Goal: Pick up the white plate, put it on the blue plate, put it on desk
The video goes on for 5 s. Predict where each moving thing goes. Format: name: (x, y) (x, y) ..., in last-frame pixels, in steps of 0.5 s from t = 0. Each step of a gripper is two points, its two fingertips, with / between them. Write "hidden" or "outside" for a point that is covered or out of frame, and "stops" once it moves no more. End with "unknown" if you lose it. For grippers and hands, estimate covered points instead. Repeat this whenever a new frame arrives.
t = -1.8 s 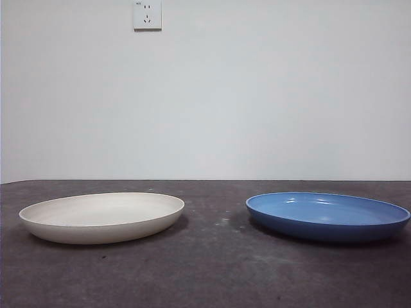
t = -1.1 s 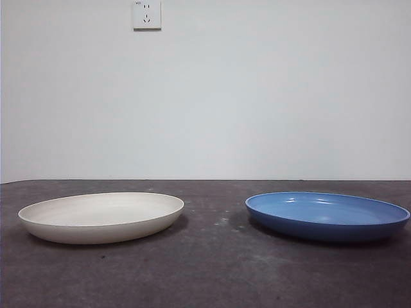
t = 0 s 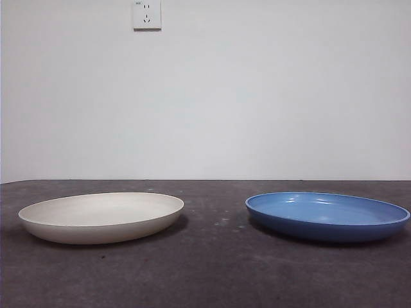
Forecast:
left gripper: outside outside outside outside (34, 35)/(0, 57) (54, 100)/(1, 120) (68, 159)/(12, 176) (70, 193)/(14, 206) (63, 203)/(9, 213) (54, 208)/(6, 216) (43, 211)/(8, 217)

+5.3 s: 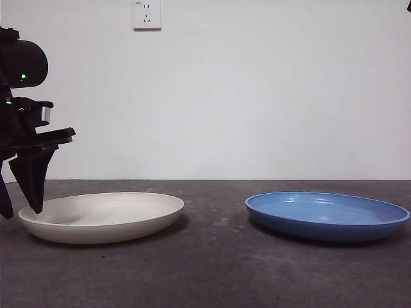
white plate: (101, 218) (101, 218) (97, 221) (144, 144) (225, 115) (292, 154) (321, 196) (328, 209) stops
left gripper: (38, 213)/(10, 218) (34, 217)/(12, 221) (30, 216)/(18, 213) (80, 140)/(72, 138) (158, 118)/(150, 117) (220, 153)/(214, 153) (246, 188)/(240, 188) (261, 166)/(237, 176) (259, 92)/(227, 106) (177, 3)/(147, 16) outside

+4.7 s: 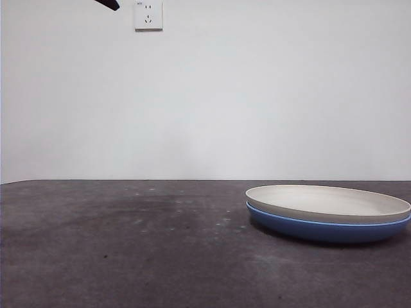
white plate: (328, 209) (328, 209) (328, 209) (328, 209) (326, 209) (325, 209) (323, 199) (299, 170) (243, 158) (215, 177) (200, 199)
blue plate: (328, 218) (328, 218) (328, 218) (328, 218) (327, 218) (326, 217) (324, 209) (299, 180) (243, 168) (216, 187) (201, 208)
left gripper: (148, 0)/(118, 9) outside outside (128, 0)/(98, 0) stops
right gripper: outside outside (398, 135)/(410, 153) (376, 181)/(410, 197) (382, 199)/(410, 207) (386, 212)/(410, 213) (383, 198)/(406, 196) (359, 168)/(383, 165) (305, 158)/(324, 157) (276, 176)/(290, 177) (261, 199)/(274, 199)

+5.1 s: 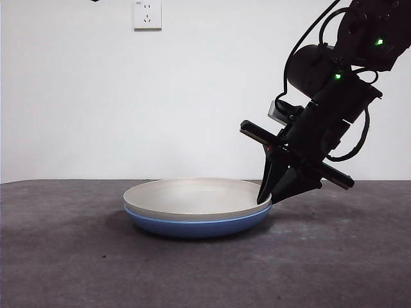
right gripper: (259, 203)/(272, 203) (255, 201)/(278, 214) (264, 138)/(292, 153) (287, 74)/(320, 95) (327, 24)/(361, 56) (335, 18)/(367, 51) (341, 28)/(353, 39) (343, 31)/(349, 35) stops

